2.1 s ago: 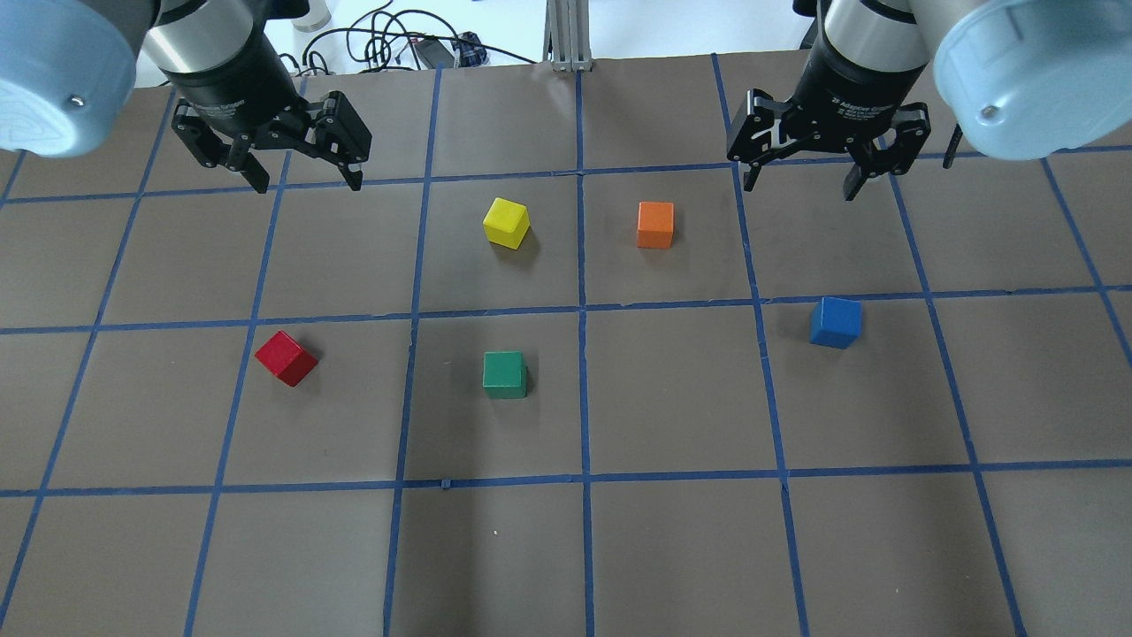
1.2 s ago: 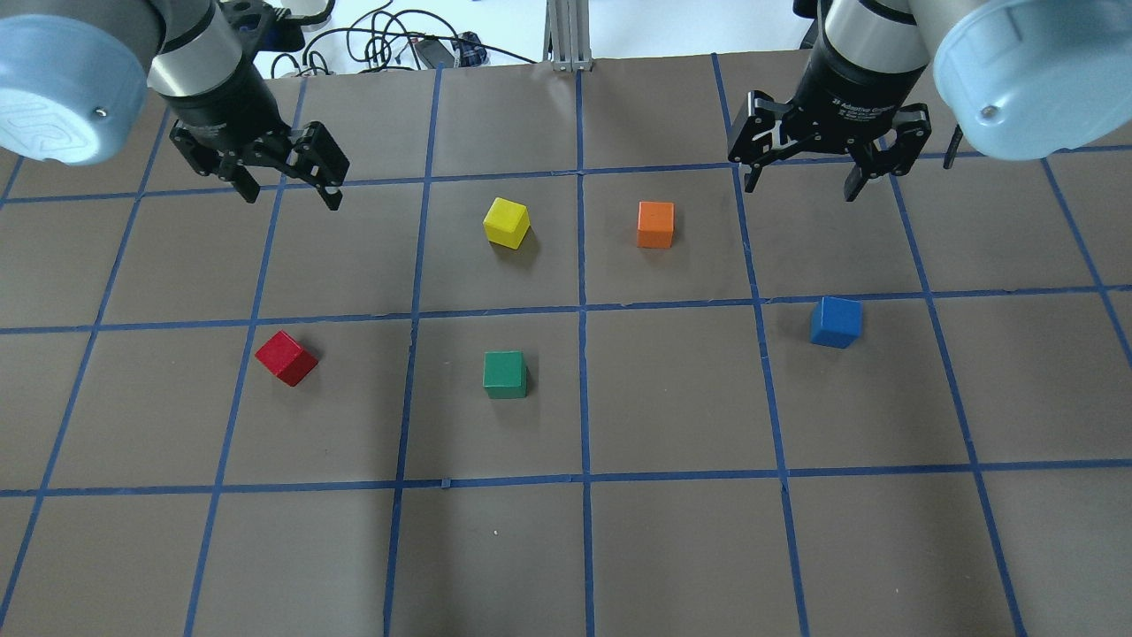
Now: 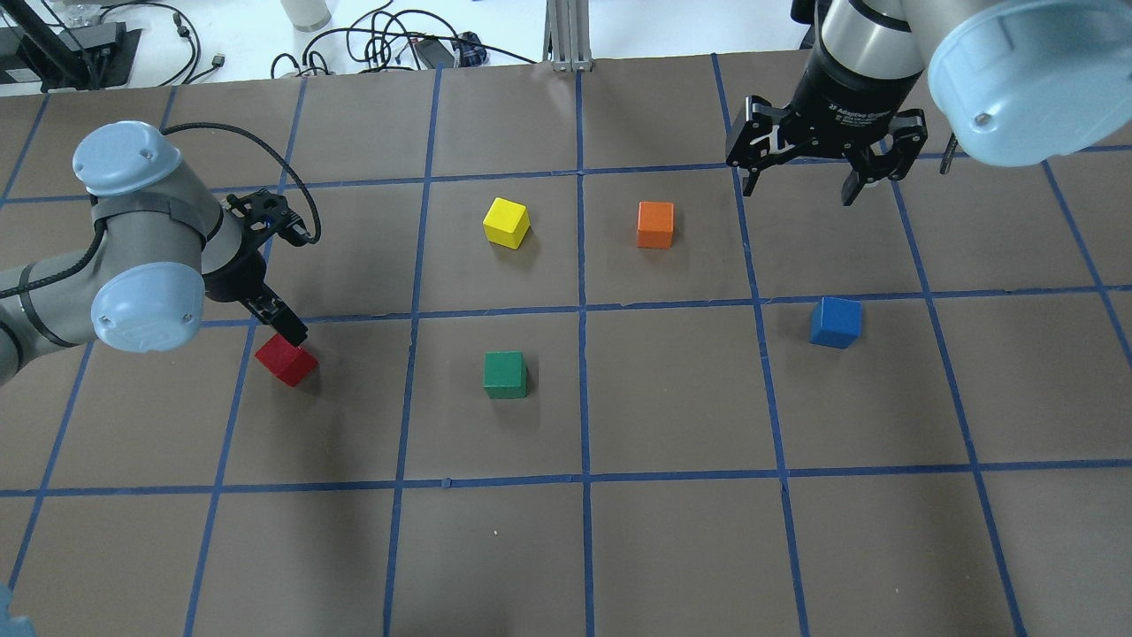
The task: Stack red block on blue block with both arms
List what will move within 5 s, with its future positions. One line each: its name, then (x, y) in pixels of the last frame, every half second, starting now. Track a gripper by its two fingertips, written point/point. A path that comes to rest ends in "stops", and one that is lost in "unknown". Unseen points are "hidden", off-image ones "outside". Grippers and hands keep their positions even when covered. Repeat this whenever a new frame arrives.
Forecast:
red block: (287, 357) (287, 357) (291, 353) (351, 294) (426, 250) (553, 274) (607, 298) (615, 308) (624, 319) stops
robot's left gripper: (258, 303)/(299, 339) (262, 332)/(301, 367) (269, 345)/(298, 370) (287, 294)/(319, 307) (407, 245)/(446, 249) (543, 273)/(583, 272) (591, 300)/(629, 299) (603, 318)/(640, 318) (591, 313)/(653, 313) (516, 265)/(583, 261) (356, 212)/(432, 212)
robot's right gripper: (751, 189)/(841, 198) (750, 187)/(840, 196) (750, 189)/(840, 198) (751, 189)/(841, 198) (751, 189)/(841, 198) (752, 190)/(842, 198) (753, 189)/(843, 198) (753, 189)/(843, 198) (753, 189)/(843, 198) (746, 201)/(835, 211) (711, 236)/(795, 247)

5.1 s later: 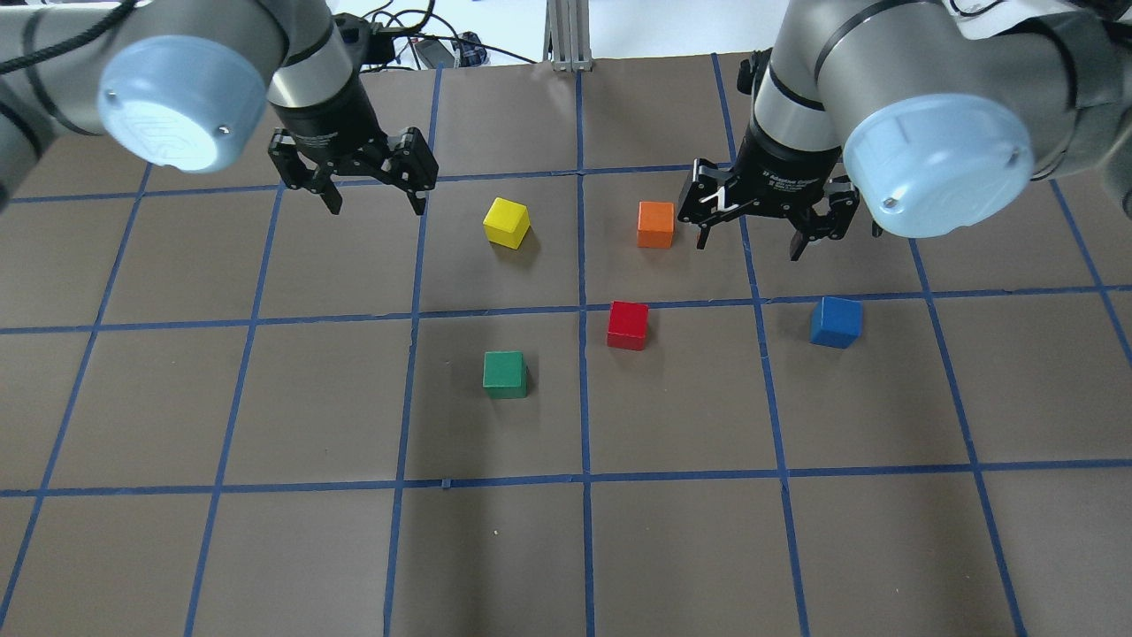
red block: (628, 324) (628, 324) (628, 324) (626, 324) (624, 324) (628, 319) (703, 299) (778, 279) (831, 269) (842, 280) (853, 290)
robot's left gripper: (344, 210)/(420, 210) (293, 209)/(375, 210) (292, 206)/(374, 207) (293, 208)/(375, 209) (293, 208)/(375, 210) (293, 210)/(375, 213) stops
robot's right gripper: (705, 242)/(789, 253) (655, 296)/(729, 311) (624, 307)/(690, 323) (598, 306)/(661, 321) (593, 312)/(653, 327) (611, 313)/(646, 322) (638, 292)/(676, 297) (755, 268)/(797, 269) (818, 264)/(861, 269) (845, 279)/(887, 288) (842, 288)/(883, 298)

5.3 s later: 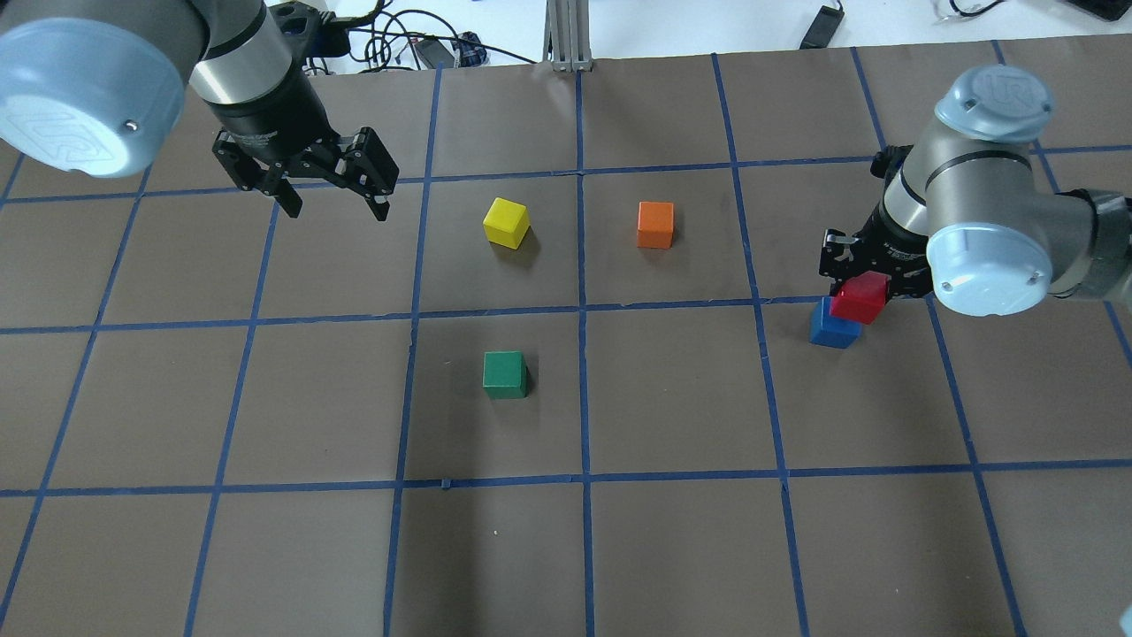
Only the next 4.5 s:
robot's left gripper: (302, 211)/(381, 214) (301, 210)/(381, 212) (301, 209)/(381, 212) (301, 209)/(381, 211) (301, 208)/(381, 211) (301, 207)/(381, 210) (299, 204)/(379, 207) (298, 202)/(378, 205) (293, 193)/(375, 195) (288, 179)/(371, 181)
robot's right gripper: (837, 289)/(877, 300) (830, 290)/(871, 301) (828, 298)/(868, 308) (828, 297)/(868, 307) (827, 300)/(866, 310) (821, 288)/(883, 303) (833, 233)/(911, 247) (773, 191)/(863, 194) (752, 196)/(844, 195) (752, 198)/(844, 198)

